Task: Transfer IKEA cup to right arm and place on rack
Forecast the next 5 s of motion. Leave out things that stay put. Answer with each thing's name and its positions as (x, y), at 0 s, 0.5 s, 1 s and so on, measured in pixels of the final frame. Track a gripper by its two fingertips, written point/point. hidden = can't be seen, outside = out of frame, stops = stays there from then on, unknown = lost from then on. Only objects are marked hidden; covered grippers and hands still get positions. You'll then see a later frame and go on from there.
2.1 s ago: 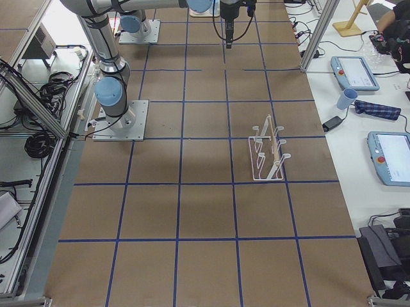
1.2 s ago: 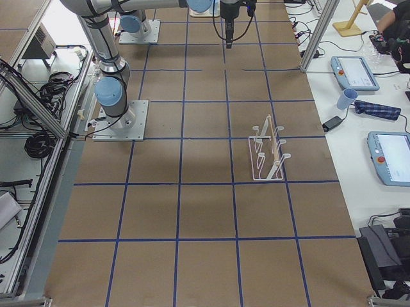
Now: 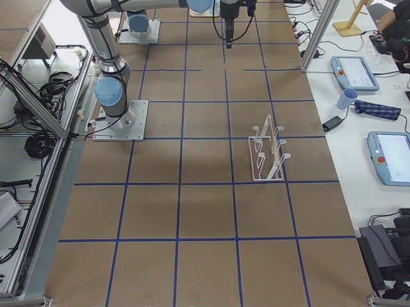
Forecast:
robot's left gripper: outside outside outside outside outside outside/(214, 3) (218, 1)/(215, 3) (217, 1)/(217, 2) outside outside outside

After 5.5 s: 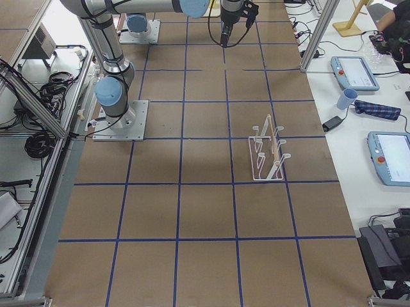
robot's right gripper: (230, 30)/(224, 47) (235, 28)/(224, 47) (237, 7)/(222, 25) outside/(215, 8) outside/(210, 2) outside/(216, 3) outside/(220, 0) outside stops

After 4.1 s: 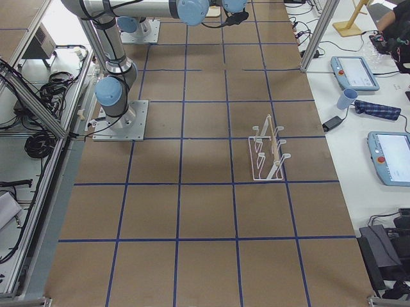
light blue cup: hidden hidden hidden hidden hidden hidden hidden hidden hidden (231, 45) (232, 65)
robot's left gripper: outside outside outside outside outside outside (221, 2)/outside (223, 0)/outside outside (231, 1)/(233, 1) outside
robot's right gripper: outside outside outside outside outside outside outside outside/(221, 3) (240, 17)/(227, 26) (233, 41)/(225, 51) (234, 60)/(230, 71)

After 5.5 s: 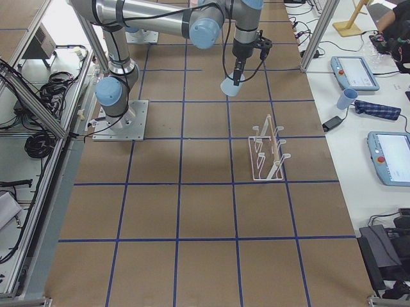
light blue cup: (232, 85) (244, 106) (254, 120) (257, 122) (257, 124) (256, 127) (254, 134) stops
robot's right gripper: (241, 79)/(239, 88) (254, 101)/(253, 111) (260, 110)/(260, 121) (264, 112)/(264, 123) (263, 114)/(263, 124) (264, 115)/(264, 126) (263, 111)/(263, 126) (255, 98)/(254, 113) (234, 75)/(233, 91) (224, 64)/(224, 79) (215, 39)/(218, 52)

